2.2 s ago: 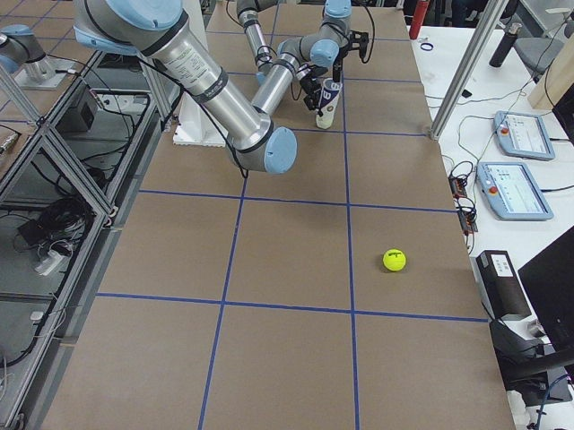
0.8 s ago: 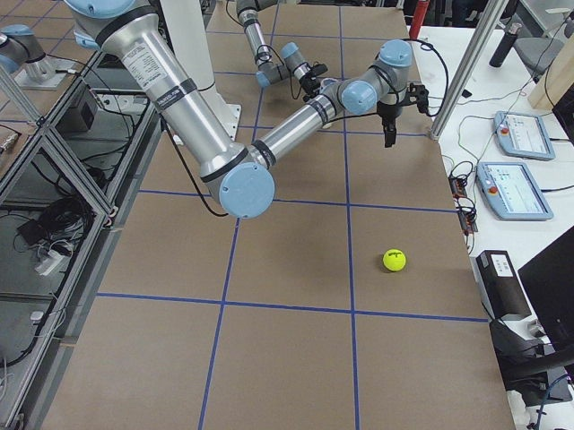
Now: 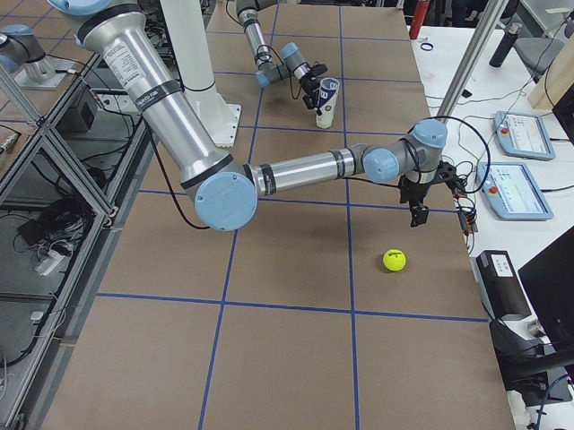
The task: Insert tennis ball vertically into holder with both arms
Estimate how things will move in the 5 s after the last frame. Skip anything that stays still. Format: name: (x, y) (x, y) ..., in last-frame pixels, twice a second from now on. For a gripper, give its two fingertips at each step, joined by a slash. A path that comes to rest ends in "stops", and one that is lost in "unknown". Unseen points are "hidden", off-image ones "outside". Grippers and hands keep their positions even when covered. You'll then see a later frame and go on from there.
yellow tennis ball: (394, 260) (394, 260) (394, 260) (394, 260) (395, 259) (399, 256) (388, 206) (376, 154) (365, 103) (351, 91) (337, 82)
robot's right gripper: (402, 201)/(413, 223) (402, 231)/(414, 252) (394, 243)/(406, 262) (389, 247)/(401, 266) (389, 251)/(399, 267) (399, 245)/(408, 258) (406, 188)/(413, 202) (383, 127)/(384, 141) (365, 94)/(364, 108) (349, 71)/(347, 86) (335, 72)/(333, 86)

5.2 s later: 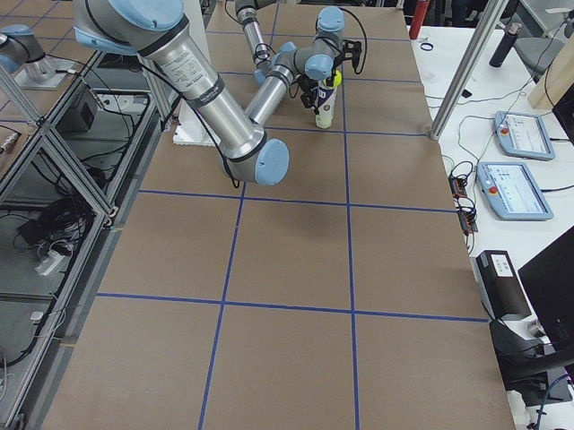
yellow tennis ball: (333, 79) (330, 79) (328, 79) (328, 90) (327, 102) (326, 107) stops
robot's left gripper: (330, 107)/(317, 115) (330, 107)/(317, 115) (330, 107)/(317, 115) (330, 107)/(317, 115) (330, 107)/(317, 115) (330, 107)/(316, 114) (319, 93)/(305, 99) (314, 75)/(300, 79) (332, 52)/(322, 58) (351, 15)/(342, 26) outside/(342, 1)
robot's right gripper: (333, 72)/(331, 86) (330, 71)/(328, 85) (328, 71)/(327, 85) (328, 68)/(326, 85) (329, 64)/(325, 84) (328, 64)/(325, 84) (329, 62)/(325, 82) (343, 70)/(338, 91) (353, 129)/(355, 151) (357, 206)/(367, 231) (341, 261)/(353, 291)

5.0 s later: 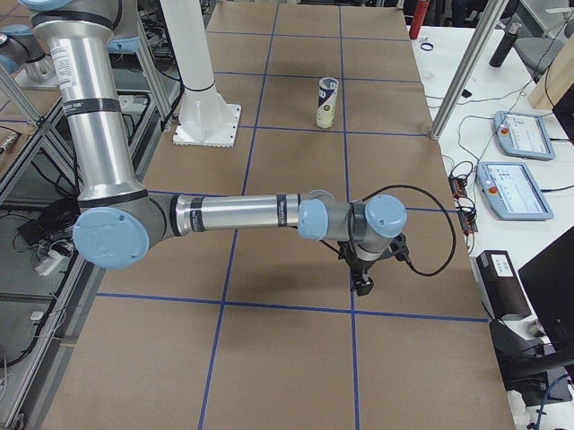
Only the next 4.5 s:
robot's left gripper: outside/(342, 0) outside outside outside stops
robot's right gripper: (340, 262)/(352, 292) (333, 299)/(348, 328) (321, 302)/(333, 332) (323, 294)/(330, 327) (318, 269)/(321, 302) (317, 260)/(319, 292) stops

